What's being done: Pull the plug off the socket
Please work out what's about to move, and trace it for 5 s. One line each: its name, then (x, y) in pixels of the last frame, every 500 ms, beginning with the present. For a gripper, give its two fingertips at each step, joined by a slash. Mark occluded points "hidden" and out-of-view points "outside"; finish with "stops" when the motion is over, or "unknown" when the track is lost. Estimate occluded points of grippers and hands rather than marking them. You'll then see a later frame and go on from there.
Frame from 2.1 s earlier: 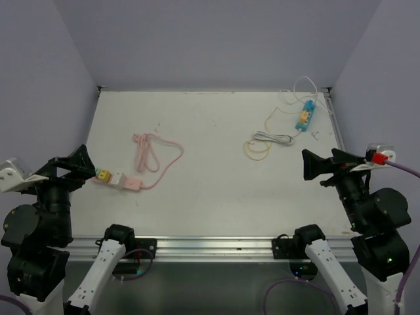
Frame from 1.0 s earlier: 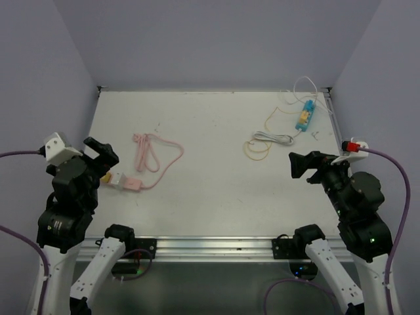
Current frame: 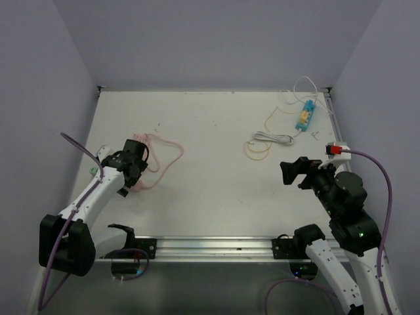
pink power strip: (117, 182) (117, 182) (133, 175) (155, 167) (200, 171) (202, 173) (202, 173) (202, 173) (202, 173) (202, 173) (200, 176)
green plug adapter: (95, 172) (95, 172) (115, 162) (142, 148) (196, 148) (200, 149) hidden hidden hidden hidden hidden
robot's left gripper: (124, 189)/(138, 170) (127, 192)/(137, 174) (131, 190)/(136, 180) (152, 182)/(162, 176) (198, 188)/(210, 189) (201, 181)/(224, 185) (180, 168)/(203, 165) (184, 172)/(207, 170) (186, 173)/(208, 170) (189, 177)/(207, 174) (192, 179)/(205, 176)
robot's right gripper: (282, 162)/(306, 161) (283, 162)/(307, 161) (284, 162)/(308, 161) (284, 162)/(308, 161) (284, 163)/(308, 162) (278, 165)/(302, 163) (250, 180)/(269, 178) (229, 189)/(247, 186) (219, 188)/(234, 186) (222, 190)/(237, 188) (216, 192)/(231, 190)

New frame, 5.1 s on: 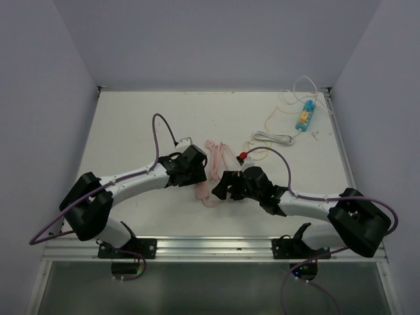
green plug adapter: hidden hidden (191, 157) (188, 159) (188, 159) (189, 159) (186, 160) (181, 158) (190, 153) (196, 150) (195, 149)
robot's left gripper: (190, 181)/(204, 177) (190, 184)/(202, 180) (189, 185)/(201, 180) (187, 187)/(201, 180) (186, 184)/(202, 175) (189, 185)/(202, 178) (187, 186)/(198, 180) (184, 186)/(195, 179) (184, 181)/(194, 174) (149, 163)/(161, 155) (138, 159)/(150, 153)
robot's right gripper: (212, 191)/(227, 189) (198, 191)/(212, 190) (199, 193)/(205, 193) (201, 194)/(205, 194) (201, 194)/(205, 194) (201, 194)/(205, 193) (201, 194)/(205, 194) (200, 192)/(203, 192) (205, 185)/(209, 186) stops

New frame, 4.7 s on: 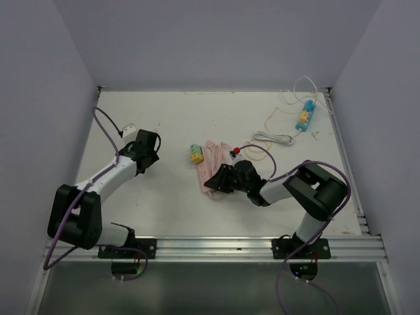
yellow plug adapter: (196, 158) (195, 158) (195, 157) (196, 157) (195, 158) (190, 160) (186, 160) (189, 159) (185, 152) (177, 152) (169, 155)
green plug adapter: (196, 150) (194, 149) (194, 149) (194, 149) (193, 150) (187, 152) (183, 152) (186, 151) (196, 144) (201, 143) (201, 146)
robot's left gripper: (138, 164)/(150, 157) (137, 160)/(154, 151) (158, 161)/(177, 152) (183, 161)/(199, 154) (190, 158)/(197, 155) (184, 161)/(191, 156) (180, 162)/(187, 157) (184, 161)/(192, 157) (179, 157)/(186, 152) (168, 153)/(176, 149) (160, 152)/(176, 144)
robot's right gripper: (206, 184)/(210, 185) (205, 184)/(209, 185) (205, 184)/(208, 185) (204, 184)/(208, 185) (204, 183)/(208, 184) (204, 184)/(207, 185) (203, 185)/(207, 186) (205, 184)/(210, 186) (208, 180)/(213, 183) (211, 178)/(216, 180) (213, 181)/(218, 183)

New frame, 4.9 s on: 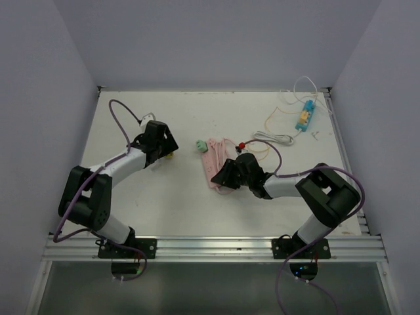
pink power strip: (209, 165) (209, 167) (208, 169) (208, 171) (208, 177) (206, 182) (206, 182) (206, 182) (202, 181) (204, 177) (208, 176)
green plug adapter: (201, 146) (201, 148) (201, 152) (202, 152) (201, 158) (200, 163) (199, 163) (198, 163) (194, 162) (182, 147) (170, 136)
robot's left gripper: (160, 152)/(175, 145) (177, 151)/(194, 143) (191, 153)/(203, 147) (198, 149)/(202, 147) (198, 155)/(201, 153) (196, 159)/(199, 158) (194, 165)/(203, 162) (197, 164)/(201, 162) (191, 164)/(195, 162) (178, 144)/(182, 142) (167, 140)/(171, 138)
robot's right gripper: (213, 181)/(218, 183) (212, 183)/(217, 184) (211, 187)/(215, 187) (210, 189)/(214, 189) (202, 185)/(214, 186) (204, 178)/(209, 178) (205, 178)/(208, 179) (205, 178)/(209, 179) (202, 178)/(206, 179) (206, 174)/(211, 175) (209, 173)/(213, 174)

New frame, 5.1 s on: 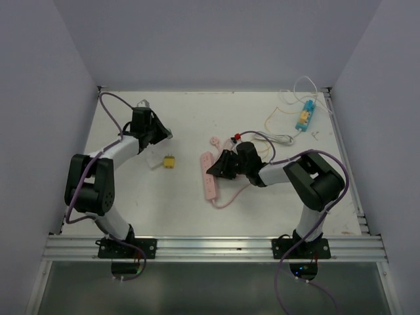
pink power strip: (209, 176) (209, 176) (210, 176) (210, 177) (204, 167) (179, 123) (178, 116) stops
blue power strip: (305, 116) (305, 116) (305, 116) (305, 116) (305, 116) (305, 116) (305, 116) (305, 116) (305, 116) (296, 122) (269, 146)
bundled white power cord: (273, 138) (273, 138) (273, 138) (273, 138) (273, 138) (273, 138) (273, 138) (273, 139) (272, 139) (259, 151) (236, 185)
orange plug with yellow cable: (303, 117) (303, 117) (303, 117) (303, 117) (303, 117) (303, 117) (303, 117) hidden (303, 117) (293, 124) (268, 146)
thin white cable: (305, 96) (305, 96) (305, 96) (305, 96) (305, 96) (305, 96) (305, 96) (305, 96) (305, 96) (305, 98) (302, 108)
robot's left gripper: (165, 136)/(169, 134) (152, 137)/(168, 127) (124, 123)/(145, 115) (116, 156)/(138, 148) (112, 156)/(134, 147) (113, 155)/(136, 147) (113, 155)/(136, 147) (114, 155)/(138, 147) stops
robot's right gripper: (209, 173)/(213, 174) (209, 173)/(213, 174) (225, 169)/(243, 169) (251, 195)/(269, 194) (231, 188)/(247, 184) (188, 147)/(202, 142) (219, 122)/(238, 119) (270, 125)/(287, 130) (269, 135)/(279, 138) (258, 150)/(262, 151) (234, 190)/(237, 190)

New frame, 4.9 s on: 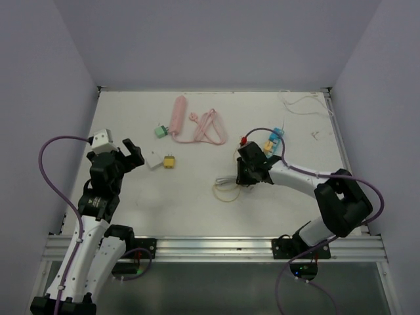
blue power strip: (271, 144) (259, 165) (259, 165) (259, 165) (233, 170) (226, 175) hidden (224, 177) (224, 177) (224, 177) (218, 179)
bundled white power cord: (236, 181) (231, 208) (231, 208) (231, 208) (225, 215) (221, 222) (220, 224) (220, 224) (220, 224) (220, 224) (216, 227)
orange plug with yellow cable: (268, 146) hidden (257, 171) (257, 170) (237, 175) (229, 181) hidden hidden hidden hidden hidden
thin white cable: (303, 106) (291, 117) (291, 117) (291, 117) (271, 122) (265, 123) (264, 124) stops
robot's left gripper: (116, 156)/(139, 148) (130, 156)/(152, 152) (153, 155)/(173, 154) (163, 160)/(183, 160) (175, 170)/(195, 170) (190, 183)/(213, 182) (213, 186)/(237, 181) (211, 180)/(232, 175) (217, 180)/(232, 177) (221, 182)/(231, 180) (216, 184)/(224, 182)
robot's right gripper: (237, 183)/(240, 183) (226, 201)/(239, 199) (267, 161)/(279, 166) (261, 159)/(269, 163) (236, 171)/(244, 172) (230, 176)/(238, 177) (252, 171)/(262, 173) (254, 183)/(263, 185) (253, 183)/(262, 185) (252, 183)/(261, 185) (247, 182)/(257, 184)

